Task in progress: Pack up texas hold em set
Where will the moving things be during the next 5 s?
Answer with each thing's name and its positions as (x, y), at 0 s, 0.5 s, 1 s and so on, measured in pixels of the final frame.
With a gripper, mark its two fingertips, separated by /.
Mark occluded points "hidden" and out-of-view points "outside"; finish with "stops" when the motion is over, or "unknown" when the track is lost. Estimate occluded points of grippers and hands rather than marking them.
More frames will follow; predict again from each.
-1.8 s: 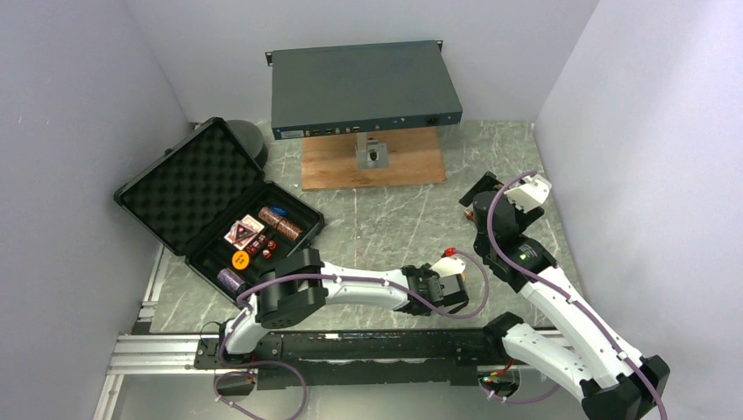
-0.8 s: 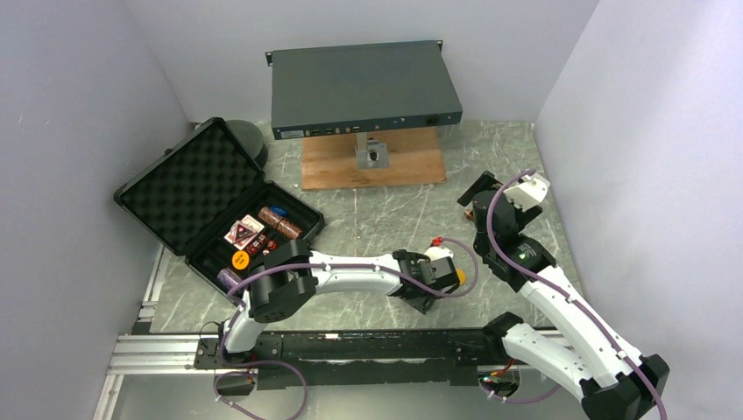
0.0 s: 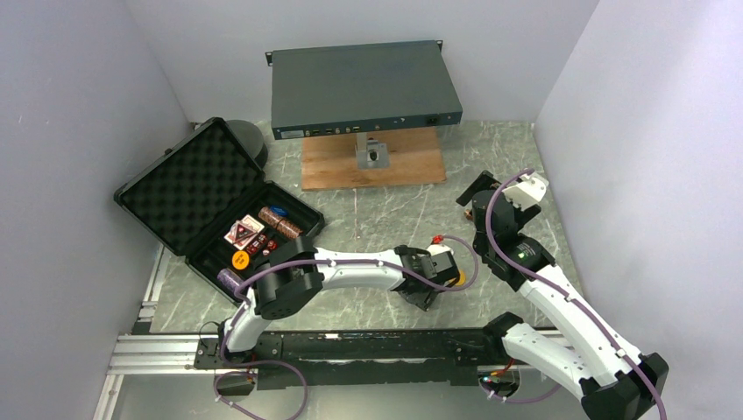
robot's left gripper: (403, 291)/(422, 302) (403, 291)/(421, 302) (405, 291)/(419, 300) (405, 291)/(418, 299) (390, 285)/(403, 293) (379, 281)/(396, 290) (356, 262)/(382, 273) (361, 266)/(387, 278) (363, 270)/(385, 279) (363, 270)/(380, 277) (364, 271)/(379, 276)

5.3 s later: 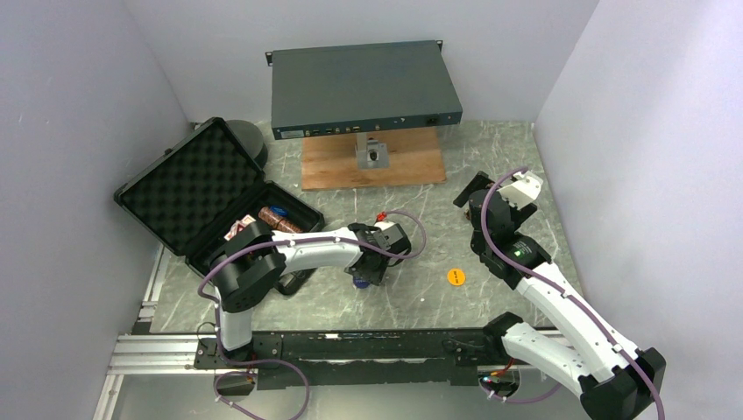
blue round poker button: (361, 280) (350, 281) (343, 274) (322, 265) (297, 261) (272, 263) (261, 258) (252, 257) (245, 258) (239, 258) (238, 259)
robot's left gripper: (357, 274)/(371, 280) (345, 274)/(359, 281) (338, 265)/(352, 271) (317, 258)/(333, 262) (289, 254)/(305, 257) (262, 256)/(279, 256) (253, 253)/(270, 250) (242, 257)/(258, 250) (235, 256)/(248, 247) (230, 260)/(242, 250) (220, 260)/(244, 238)

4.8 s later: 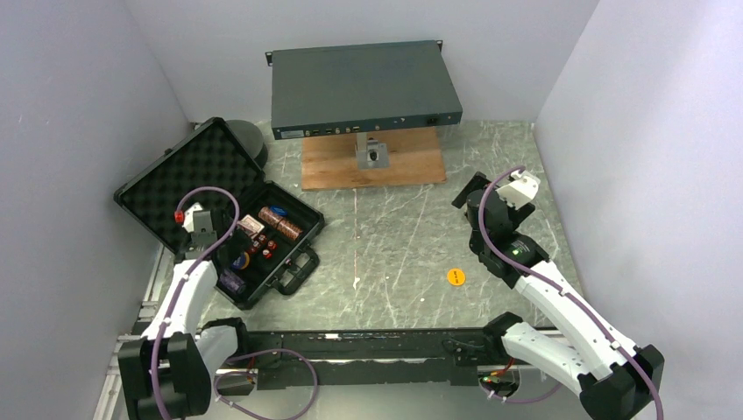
robot's left gripper: (223, 264)/(246, 243) (221, 253)/(246, 232) (217, 235)/(249, 223) (219, 236)/(253, 228) stops
robot's right gripper: (469, 188)/(500, 208) (467, 189)/(498, 208) (450, 197)/(482, 211) (443, 214)/(476, 224) (441, 236)/(475, 245) (444, 251)/(476, 261) (442, 268)/(471, 279) (447, 271)/(469, 281) (448, 270)/(464, 278) (448, 271)/(463, 277) (442, 265)/(456, 270)

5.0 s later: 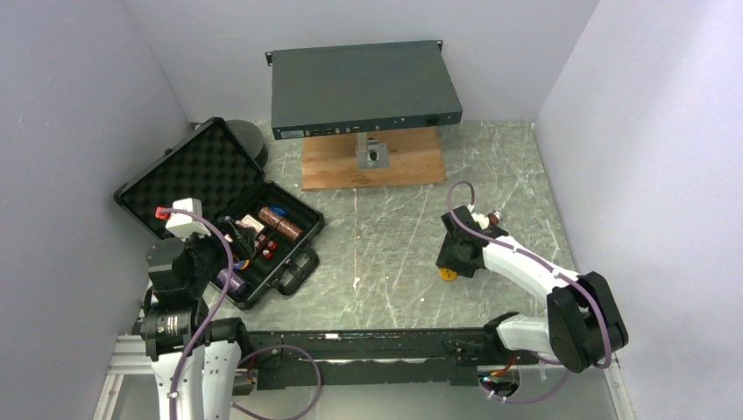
yellow round poker button: (448, 271) (442, 258) (420, 241) (394, 223) (361, 216) (336, 213) (321, 212) (312, 212) (304, 213) (297, 219) (295, 220)
robot's right gripper: (442, 266)/(456, 271) (437, 252)/(451, 258) (425, 233)/(439, 239) (394, 217)/(407, 223) (358, 210)/(370, 216) (333, 207)/(344, 214) (318, 205)/(328, 212) (307, 206)/(318, 213) (301, 206)/(312, 213) (296, 206)/(309, 216) (292, 203)/(309, 216)

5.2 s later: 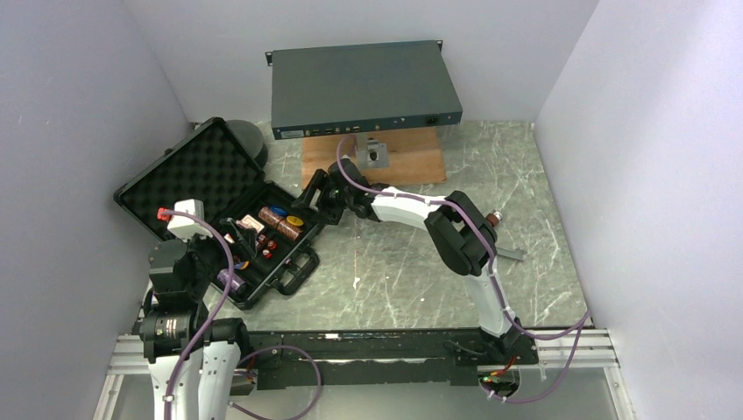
robot's left gripper: (220, 236)/(255, 229) (216, 238)/(251, 230) (212, 239)/(247, 229) (212, 240)/(245, 228) (184, 194)/(221, 179) (160, 150)/(197, 130) (139, 130)/(167, 106) (143, 129)/(158, 112) (160, 129)/(160, 128) (170, 142)/(170, 142) (179, 138)/(179, 138)
robot's right gripper: (293, 205)/(311, 217) (301, 203)/(319, 215) (313, 214)/(332, 226) (331, 227)/(350, 236) (349, 237)/(368, 244) (354, 244)/(374, 249) (361, 251)/(381, 253) (366, 253)/(387, 255) stops

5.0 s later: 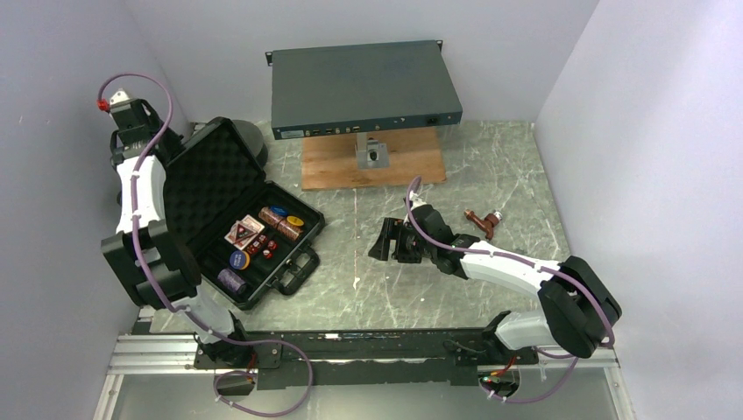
black poker case: (224, 213) (228, 215) (236, 219) (248, 228) (255, 240) stops
robot's left gripper: (179, 139)/(179, 139) (186, 143)/(186, 143) (199, 153)/(199, 153) (209, 171)/(209, 171) (220, 192)/(220, 192) (238, 226)/(245, 222) (247, 252)/(255, 247) (255, 250)/(260, 246) (260, 243)/(261, 242) stops
robot's right gripper: (370, 253)/(391, 255) (371, 253)/(392, 255) (371, 253)/(392, 255) (371, 253)/(392, 255) (370, 254)/(391, 256) (364, 252)/(385, 252) (356, 248)/(376, 246) (353, 243)/(374, 241) (346, 251)/(361, 249) (324, 265)/(335, 262) (317, 273)/(322, 272)

